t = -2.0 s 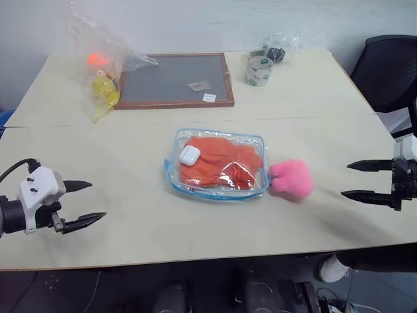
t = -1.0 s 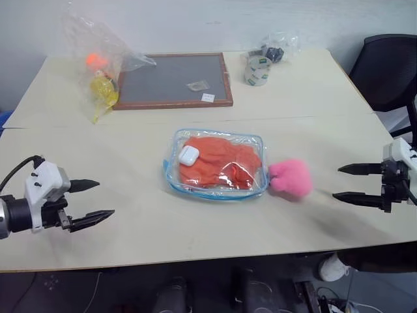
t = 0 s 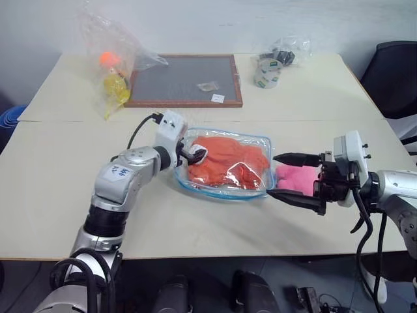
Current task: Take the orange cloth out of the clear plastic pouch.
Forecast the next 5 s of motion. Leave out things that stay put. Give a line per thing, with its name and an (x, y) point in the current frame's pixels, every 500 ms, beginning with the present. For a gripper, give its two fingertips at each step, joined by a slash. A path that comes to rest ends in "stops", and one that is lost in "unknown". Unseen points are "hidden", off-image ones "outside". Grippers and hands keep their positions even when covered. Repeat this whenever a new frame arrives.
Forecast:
white earbud case: (197, 154) (148, 164) (84, 177) (40, 189) (36, 194) (34, 195) (36, 193) (40, 190) (40, 190) hidden hidden
clear plastic pouch with blue trim: (225, 164) (225, 164) (225, 164) (222, 164) (220, 164) (219, 164) (218, 167) (212, 173) (211, 173) (207, 173) (201, 175)
orange cloth: (227, 162) (228, 162) (228, 162) (225, 162) (222, 163) (220, 163) (218, 165) (213, 170) (212, 170) (209, 171) (203, 172)
pink plush keychain: (298, 180) (298, 180) (299, 181) (296, 181) (293, 179) (291, 179) (292, 180) (294, 181) (294, 180) (285, 181) (262, 188)
left gripper: (193, 146)/(205, 152) (147, 159)/(161, 163) (87, 173)/(100, 176) (46, 186)/(59, 188) (93, 148)/(112, 177) (185, 173)/(180, 199) (181, 189)/(181, 195) (173, 189)/(175, 203) (166, 177)/(172, 208) (161, 169)/(168, 203) (163, 168)/(171, 200)
right gripper: (272, 158)/(266, 191) (262, 155)/(257, 190) (251, 156)/(248, 191) (244, 155)/(242, 190) (261, 159)/(258, 193) (274, 161)/(269, 195) (275, 163)/(269, 197) (278, 164)/(273, 196) (292, 166)/(284, 191) (293, 173)/(283, 190) (276, 180)/(269, 194)

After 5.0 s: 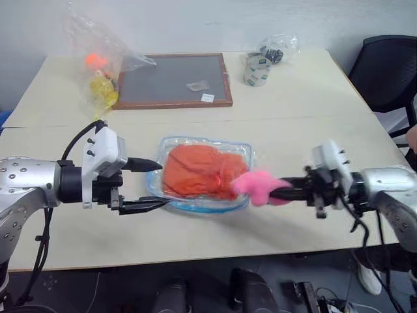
clear plastic pouch with blue trim: (201, 175) (195, 185) (201, 183) (204, 182) (204, 185) (203, 181) stops
orange cloth: (203, 172) (194, 183) (201, 179) (205, 179) (206, 182) (204, 179) stops
pink plush keychain: (262, 188) (237, 207) (300, 160) (294, 199) (274, 231) (276, 207) (247, 206) (244, 207) (249, 207) (273, 249) (254, 250)
left gripper: (163, 168)/(171, 200) (167, 173)/(175, 206) (168, 171)/(177, 203) (166, 172)/(175, 205) (173, 176)/(180, 209) (179, 179)/(185, 211) (187, 176)/(192, 208) (201, 173)/(205, 206) (239, 174)/(236, 205) (250, 183)/(244, 211) (221, 191)/(214, 225)
right gripper: (276, 180)/(269, 194) (248, 200)/(245, 212) (309, 154)/(303, 164) (307, 192)/(301, 205) (284, 224)/(281, 237) (285, 202)/(284, 214) (247, 201)/(257, 214) (236, 196)/(251, 228) (250, 178)/(258, 218) (308, 170)/(305, 207) (286, 210)/(286, 235)

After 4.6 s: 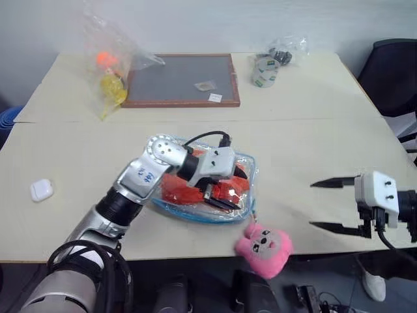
pink plush keychain: (265, 250) (252, 250) (240, 249) (234, 246) (237, 247) (237, 249) (238, 249) (238, 248) (239, 247) (225, 240) (202, 229)
left gripper: (248, 179)/(241, 209) (214, 194)/(208, 229) (192, 206)/(186, 243) (214, 200)/(210, 235) (233, 243)/(226, 276) (229, 248)/(227, 258) (230, 244)/(229, 251) (232, 242)/(229, 257) (234, 241)/(230, 262) (217, 236)/(216, 250) (193, 224)/(193, 234)
right gripper: (309, 186)/(309, 222) (281, 217)/(280, 238) (256, 240)/(256, 252) (247, 235)/(249, 258) (276, 220)/(278, 240) (253, 200)/(256, 208) (248, 198)/(253, 212) (244, 196)/(251, 214) (241, 195)/(250, 217) (242, 196)/(250, 214) (246, 193)/(251, 205)

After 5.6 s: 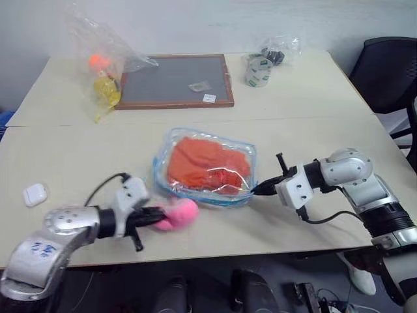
clear plastic pouch with blue trim: (206, 167) (212, 167) (209, 171) (214, 171) (220, 171) (224, 173) (231, 171) (235, 169) (236, 168) (234, 170) (229, 170)
orange cloth: (208, 165) (214, 166) (211, 170) (215, 169) (219, 168) (225, 169) (231, 167) (232, 163) (232, 163) (237, 175) (288, 168)
pink plush keychain: (175, 215) (145, 205) (128, 203) (131, 202) (134, 202) (139, 199) (144, 199) (154, 198) (161, 196) (168, 194) (172, 193)
left gripper: (164, 210)/(166, 216) (130, 202)/(138, 213) (108, 200)/(124, 218) (140, 183)/(148, 205) (190, 173)/(186, 190) (201, 171)/(202, 176) (214, 169)/(215, 175) (222, 165)/(223, 170) (225, 157)/(226, 161) (221, 151)/(222, 155) (211, 159)/(211, 163)
right gripper: (251, 190)/(253, 194) (263, 183)/(266, 198) (272, 174)/(276, 203) (268, 176)/(264, 209) (258, 183)/(248, 212) (245, 192)/(240, 205) (243, 183)/(235, 195) (238, 176)/(231, 186) (232, 173)/(228, 179) (241, 176)/(238, 184) (312, 152)/(310, 164)

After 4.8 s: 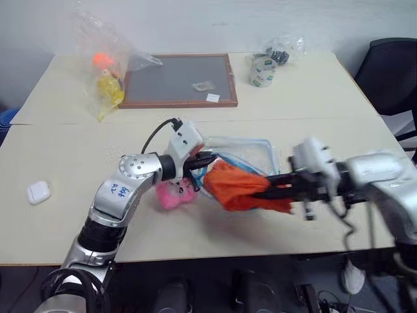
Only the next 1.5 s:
clear plastic pouch with blue trim: (233, 171) (223, 168) stops
orange cloth: (244, 188) (355, 136) (332, 153) (318, 162)
pink plush keychain: (176, 192) (167, 195) stops
left gripper: (216, 154)/(217, 158) (202, 166)/(203, 171) (196, 171)/(200, 186) (192, 171)/(199, 196)
right gripper: (255, 181)/(251, 195) (396, 109)/(399, 118) (354, 135)/(356, 155) (339, 147)/(336, 179)

